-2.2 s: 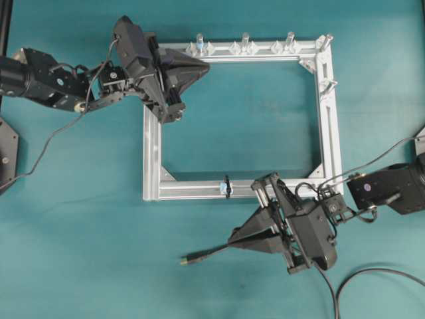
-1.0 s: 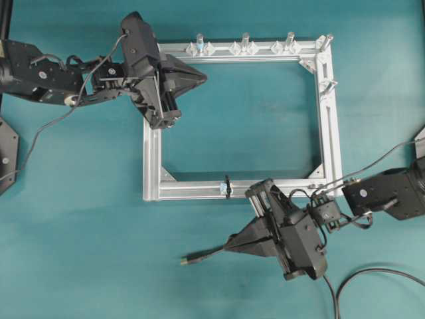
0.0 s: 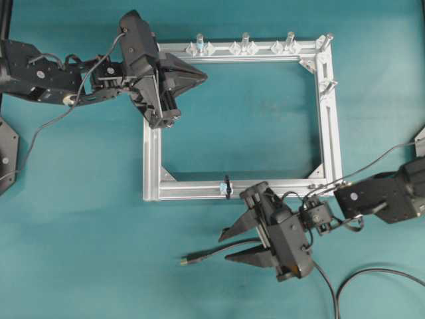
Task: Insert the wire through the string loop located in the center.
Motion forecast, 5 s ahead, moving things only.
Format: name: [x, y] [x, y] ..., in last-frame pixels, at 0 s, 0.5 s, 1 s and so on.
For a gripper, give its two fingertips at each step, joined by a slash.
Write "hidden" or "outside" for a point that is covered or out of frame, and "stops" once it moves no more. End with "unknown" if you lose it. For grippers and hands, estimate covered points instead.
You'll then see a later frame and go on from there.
black wire with USB plug: [311, 269] [311, 269] [311, 269] [311, 269] [311, 270] [311, 270] [314, 268] [317, 266] [320, 264] [324, 262] [330, 255]
robot's left gripper: [203, 75]/[205, 79] [203, 76]/[204, 80] [203, 80]/[204, 84] [203, 81]/[205, 84] [203, 82]/[204, 86] [203, 83]/[204, 87] [202, 84]/[204, 87] [203, 84]/[204, 88] [202, 85]/[203, 89] [202, 87]/[203, 91] [201, 88]/[202, 92]
robot's right gripper: [229, 266]/[219, 242] [224, 271]/[214, 248] [223, 270]/[214, 248] [221, 257]/[219, 252] [221, 256]/[219, 251] [221, 256]/[219, 250] [223, 251]/[221, 245] [236, 245]/[234, 239] [238, 244]/[236, 238] [245, 242]/[243, 236] [260, 220]/[258, 214]

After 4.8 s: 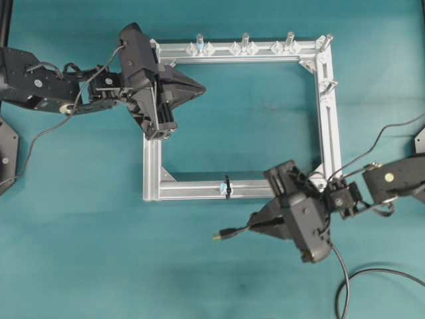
black wire with USB plug: [327, 260] [335, 249] [339, 243] [339, 243] [338, 243] [333, 244] [323, 244] [316, 245] stops
robot's left gripper: [202, 88]/[203, 92] [201, 89]/[202, 93] [201, 89]/[202, 93] [201, 89]/[202, 93] [201, 90]/[202, 94] [202, 92]/[203, 96] [202, 95]/[203, 99] [202, 96]/[203, 100] [202, 102]/[203, 106] [204, 135]/[204, 139] [201, 166]/[201, 171]
robot's right gripper: [252, 232]/[250, 226] [271, 201]/[269, 195] [277, 185]/[276, 179] [277, 184]/[276, 179] [277, 184]/[276, 179] [264, 186]/[263, 181] [243, 189]/[242, 183] [231, 190]/[230, 185] stops

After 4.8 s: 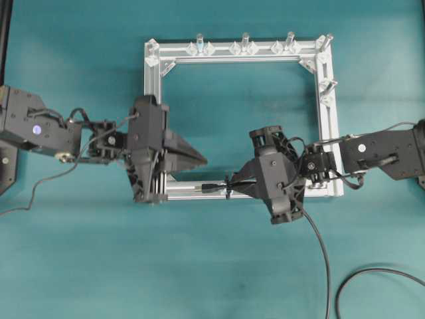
robot's left gripper: [204, 161]/[204, 166] [196, 175]/[196, 179] [192, 177]/[192, 182] [188, 162]/[185, 199] [197, 164]/[194, 204] [210, 172]/[207, 210] [206, 172]/[203, 208] [211, 184]/[210, 197] [212, 185]/[211, 197] stops
robot's right gripper: [230, 190]/[230, 184] [230, 190]/[229, 184] [229, 190]/[228, 185] [229, 190]/[228, 185] [229, 190]/[228, 185] [229, 190]/[228, 185] [229, 190]/[228, 185] [229, 190]/[228, 185] [229, 192]/[228, 186] [231, 192]/[230, 186] [237, 202]/[232, 174]

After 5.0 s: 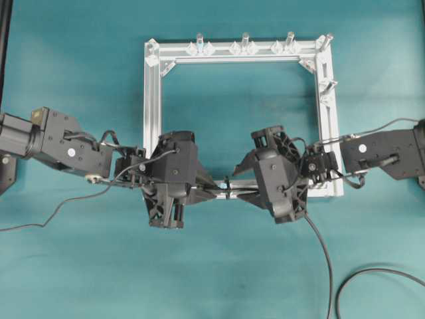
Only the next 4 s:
black wire with USB plug: [316, 247] [309, 246] [294, 243] [277, 241] [268, 239] [265, 238] [268, 240] [271, 241] [274, 243]
robot's left gripper: [214, 186]/[213, 199] [203, 185]/[202, 197] [179, 181]/[178, 193] [148, 177]/[147, 189] [124, 173]/[123, 185] [117, 173]/[117, 185] [117, 176]/[117, 188] [118, 179]/[117, 191] [117, 170]/[116, 202]
robot's right gripper: [237, 202]/[232, 174] [236, 201]/[230, 173] [246, 199]/[241, 171] [248, 199]/[242, 171] stops

